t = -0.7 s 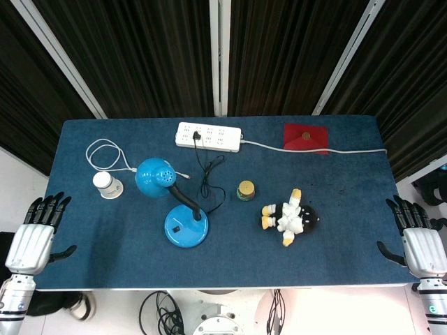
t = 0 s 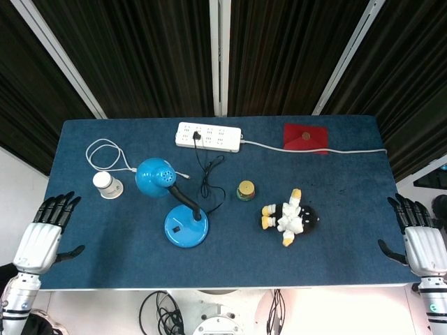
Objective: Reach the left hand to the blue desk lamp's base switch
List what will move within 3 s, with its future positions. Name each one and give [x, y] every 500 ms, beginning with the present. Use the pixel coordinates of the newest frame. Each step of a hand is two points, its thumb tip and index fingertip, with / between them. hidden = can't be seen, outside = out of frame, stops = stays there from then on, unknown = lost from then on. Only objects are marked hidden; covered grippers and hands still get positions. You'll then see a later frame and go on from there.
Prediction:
left robot hand: [84, 246]/[80, 198] [112, 255]/[120, 211] [146, 262]/[165, 224] [156, 264]/[179, 228] stops

